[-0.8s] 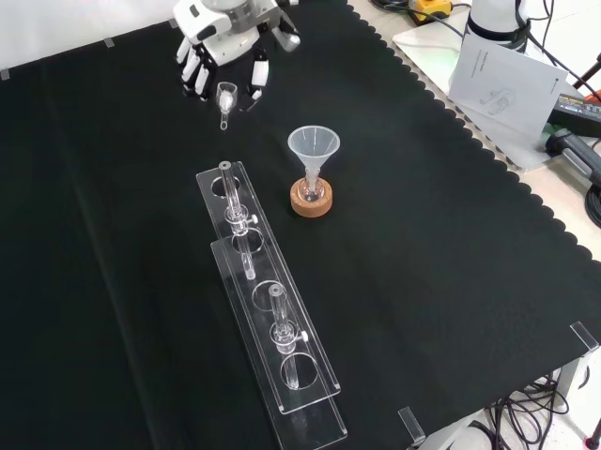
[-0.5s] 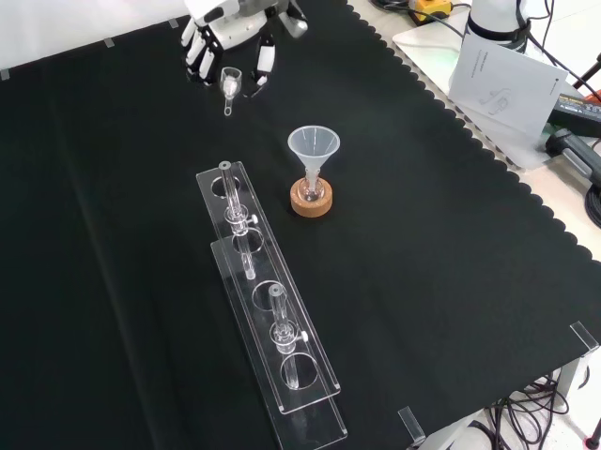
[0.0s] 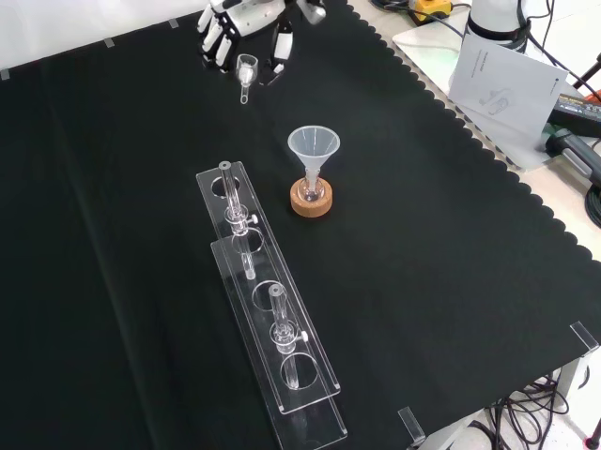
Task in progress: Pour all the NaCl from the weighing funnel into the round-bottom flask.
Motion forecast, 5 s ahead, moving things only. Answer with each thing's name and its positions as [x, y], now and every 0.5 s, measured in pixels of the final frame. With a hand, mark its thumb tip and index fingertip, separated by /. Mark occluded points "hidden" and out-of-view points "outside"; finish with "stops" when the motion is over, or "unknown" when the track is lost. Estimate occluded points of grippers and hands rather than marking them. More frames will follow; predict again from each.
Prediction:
glass weighing funnel: [246, 74] [272, 64] [292, 68] [292, 68] [294, 69] [301, 78] [306, 85] [309, 90] stops
five-fingered robot hand: [264, 82]/[224, 70] [290, 71]/[251, 61] [310, 75]/[271, 67] [310, 74]/[272, 66] [312, 76]/[274, 68] [319, 83]/[282, 78] [324, 88]/[286, 86] [328, 92]/[289, 92] stops

